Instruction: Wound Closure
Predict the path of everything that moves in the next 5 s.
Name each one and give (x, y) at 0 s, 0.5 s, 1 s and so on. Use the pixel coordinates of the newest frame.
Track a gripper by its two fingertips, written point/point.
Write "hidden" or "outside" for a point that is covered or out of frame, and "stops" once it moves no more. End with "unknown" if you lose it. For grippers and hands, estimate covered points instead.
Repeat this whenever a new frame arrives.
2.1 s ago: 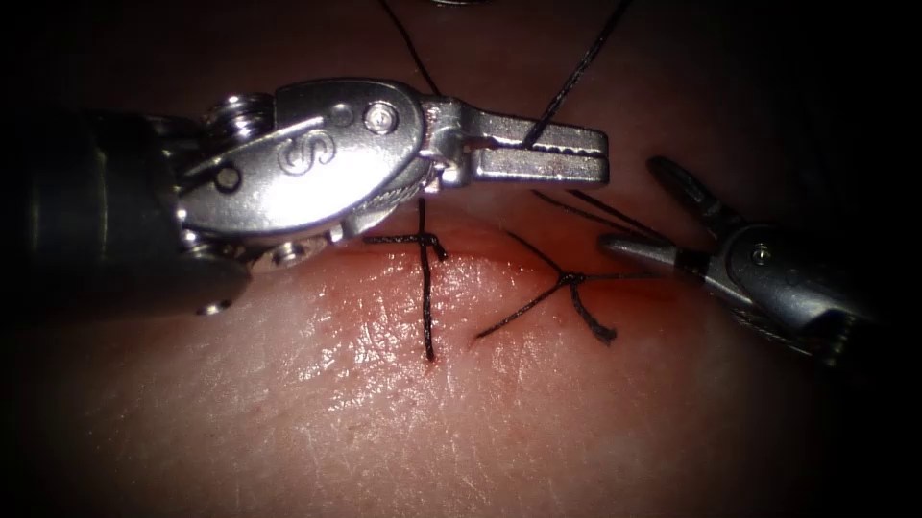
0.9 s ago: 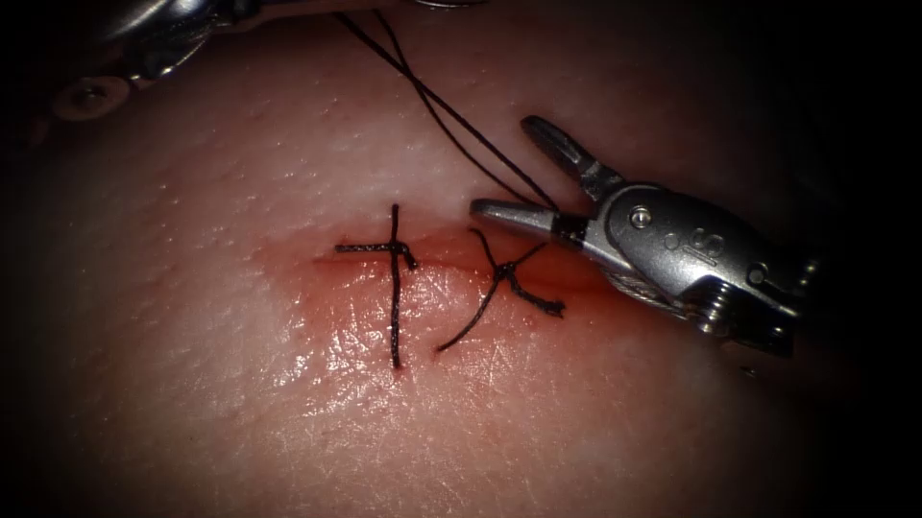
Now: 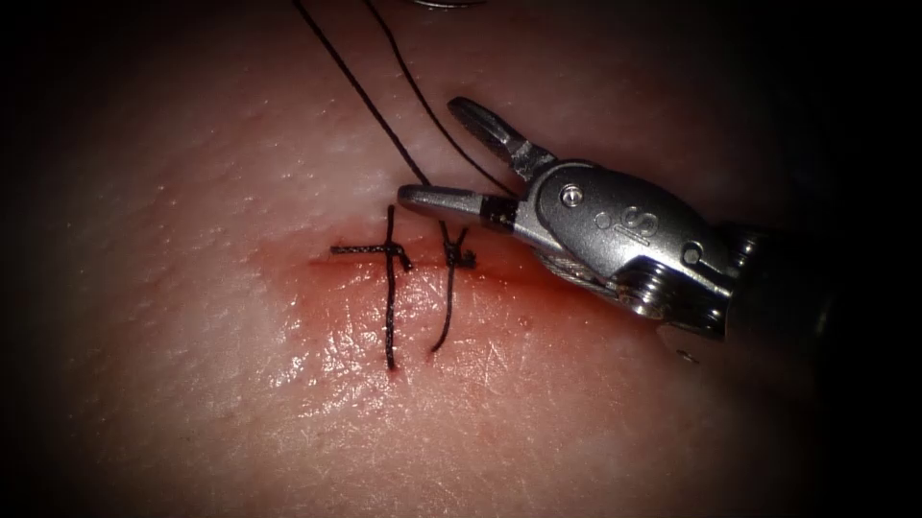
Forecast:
short black suture tail: (376, 114) (372, 122) (376, 115) (376, 115) (382, 115) (389, 115) (395, 111) (415, 92) (428, 87) (531, 98) (656, 112)
right gripper: (452, 105)/(401, 194) (425, 127)/(375, 216) (363, 131)/(314, 220) (354, 127)/(305, 214) (352, 132)/(311, 212) (350, 138)/(317, 210) (333, 170)/(324, 187) (360, 159)/(347, 188) (451, 137)/(418, 212) (558, 155)/(519, 241) (668, 183)/(627, 270)

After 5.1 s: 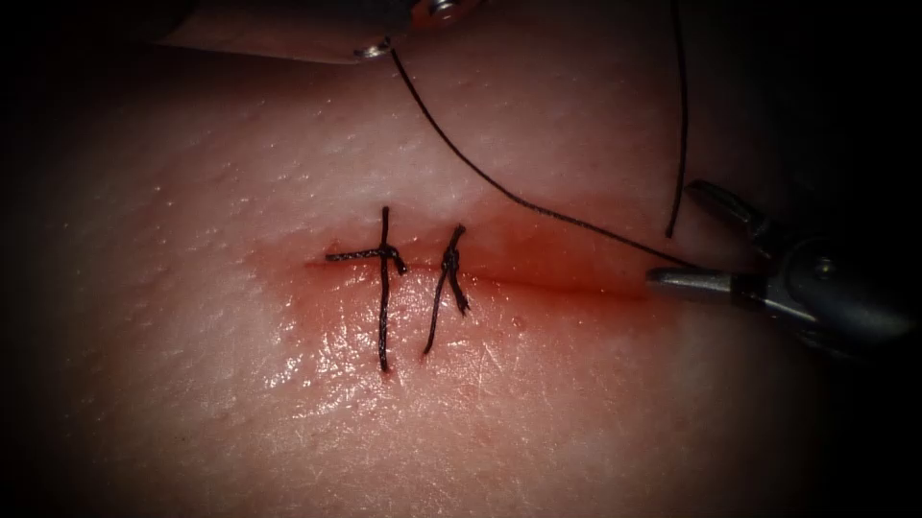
short black suture tail: (681, 115) (755, 147) (745, 160) (689, 142) (663, 126) (660, 121) (656, 116) stops
left gripper: outside (788, 105)/(782, 121) (734, 161)/(729, 176) (668, 190)/(661, 222) (623, 148)/(616, 201) (580, 89)/(575, 154) (537, 29)/(535, 107) (458, 13)/(432, 124) (370, 7)/(314, 157) (313, 81)/(267, 235) (281, 184)/(264, 324)
right gripper: (690, 189)/(648, 276) (766, 276)/(718, 377) (772, 313)/(726, 416) (740, 313)/(696, 413) (725, 312)/(681, 412) (720, 313)/(676, 414) (715, 315)/(671, 416) (708, 269)/(662, 367) (699, 210)/(652, 306) (687, 177)/(638, 270) (673, 164)/(625, 256)

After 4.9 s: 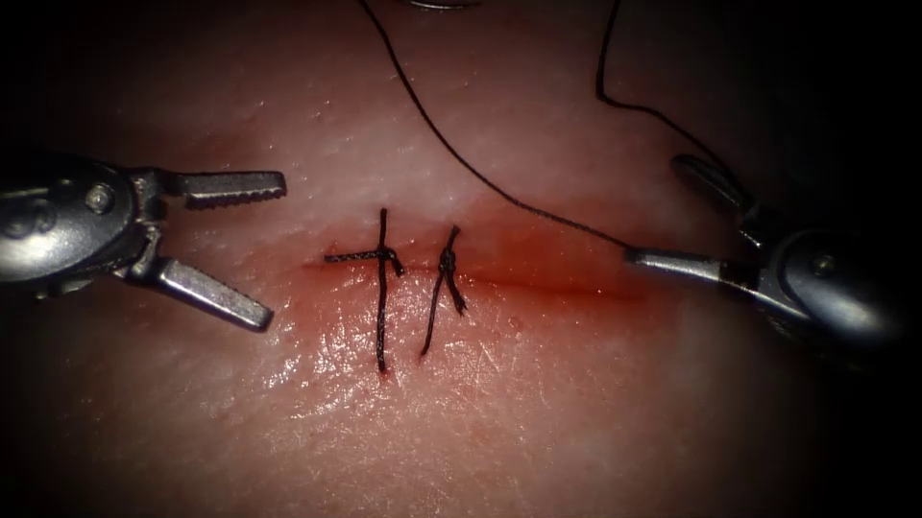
curved suture needle: (445, 1) (445, 1) (445, 1) (445, 1) (445, 1) (445, 1) (445, 1) (445, 1) (397, 25) (382, 60) (386, 86)
long black suture thread: (519, 193) (519, 193) (519, 193) (519, 193) (519, 193) (519, 193) (521, 192) (524, 191) (464, 276) (366, 330) (305, 325)
short black suture tail: (655, 115) (655, 115) (655, 115) (655, 115) (655, 115) (655, 115) (655, 115) (655, 115) (660, 108) (583, 102) (536, 92)
left gripper: (284, 183)/(267, 321) (269, 190)/(252, 335) (269, 186)/(251, 333) (331, 135)/(307, 284) (409, 71)/(377, 223) (466, 75)/(437, 200) (483, 124)/(465, 196) (481, 171)/(475, 187) (483, 291)/(475, 313) (475, 387)/(465, 414) outside
right gripper: (674, 163)/(625, 255) (670, 168)/(622, 262) (669, 170)/(621, 265) (669, 169)/(622, 266) (671, 169)/(623, 266) (670, 173)/(623, 271) (674, 180)/(626, 281) (680, 187)/(632, 291) (691, 181)/(644, 284) (685, 176)/(638, 278) (671, 170)/(625, 272)

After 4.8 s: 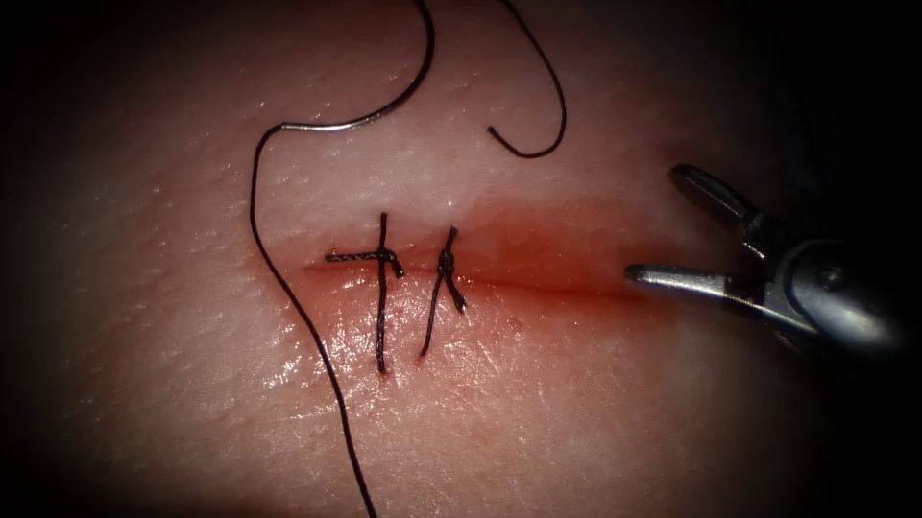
curved suture needle: (380, 81) (395, 94) (396, 94) (396, 94) (396, 94) (396, 94) (396, 94) (396, 95) (369, 91) (389, 138) (410, 186)
long black suture thread: (303, 317) (310, 338) (310, 343) (310, 345) (310, 345) (310, 345) (310, 345) (310, 345) (317, 328) (293, 312) (270, 296)
short black suture tail: (540, 95) (529, 86) (518, 81) stops
left gripper: outside outside (86, 165)/(203, 259) (69, 140)/(187, 271) (155, 108)/(249, 259) (318, 85)/(371, 225) (385, 96)/(416, 211) (398, 114)/(413, 173) (329, 135)/(326, 158) (340, 156)/(329, 178) (351, 177)/(333, 198)
right gripper: (673, 171)/(627, 273) (668, 168)/(622, 269) (665, 175)/(620, 275) (663, 178)/(618, 278) (663, 181)/(617, 281) (664, 185)/(618, 286) (661, 186)/(615, 286) (658, 186)/(614, 286) (660, 194)/(615, 295) (667, 193)/(623, 294) (674, 192)/(631, 292)

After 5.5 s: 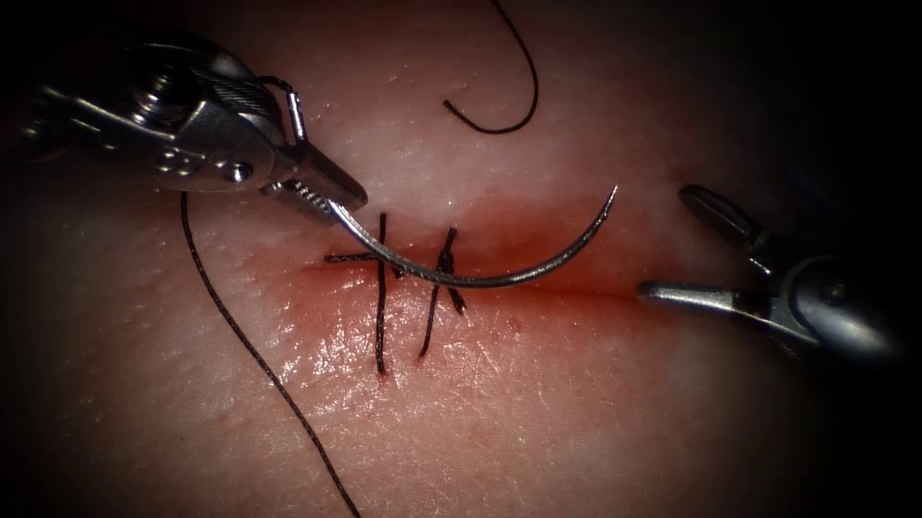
curved suture needle: (431, 233) (439, 268) (454, 290) (474, 301) (497, 312) (519, 322) (531, 323) (542, 299) (540, 256) (507, 228) (473, 208)
long black suture thread: (246, 281) (260, 286) (277, 285) (296, 283) (312, 284) (322, 285) (327, 285) (335, 275) (350, 257) (360, 249) (367, 245)
left gripper: (363, 199)/(337, 217) (382, 220)/(355, 235) (408, 230)/(380, 240) (438, 234)/(411, 240) (466, 243)/(441, 246) (487, 253)/(462, 252) (498, 255)/(475, 254) (519, 248)/(449, 265) (536, 234)/(397, 293) (518, 224)/(399, 332) (503, 208)/(427, 373)
right gripper: (681, 191)/(640, 291) (657, 210)/(633, 308) (601, 195)/(599, 284) (537, 163)/(553, 236) (476, 138)/(496, 200) (429, 129)/(444, 186) (419, 144)/(432, 184) (424, 133)/(431, 152) (429, 80)/(433, 94) (415, 44)/(416, 54) (400, 18)/(401, 25)

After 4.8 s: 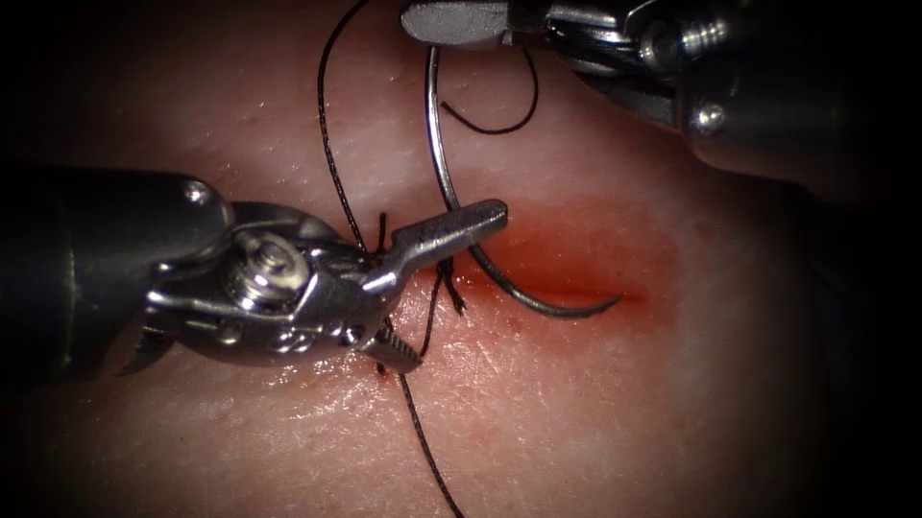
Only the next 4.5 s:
curved suture needle: (483, 204) (460, 214) (437, 206) (430, 210) (428, 213) (442, 209) (461, 216) (495, 219) (499, 225) (503, 232)
long black suture thread: (366, 245) (369, 245) (392, 250) (394, 251) (408, 253) (437, 240) (437, 245) (447, 245) stops
left gripper: (506, 213)/(416, 363) (498, 200)/(444, 388) (510, 229)/(488, 334) (503, 275)/(492, 310) (489, 283)/(476, 316) (472, 278)/(462, 312) (486, 295)/(476, 331) (528, 296)/(521, 337) (532, 304)/(526, 343) (537, 311)/(531, 350)
right gripper: (402, 16)/(402, 23) (396, 20)/(399, 27) (410, 15)/(410, 22) (407, 19)/(408, 26) (430, 20)/(418, 32) (553, 28)/(488, 61) (575, 58)/(517, 92) (585, 105)/(540, 144) (554, 135)/(518, 171) (523, 164)/(496, 198)

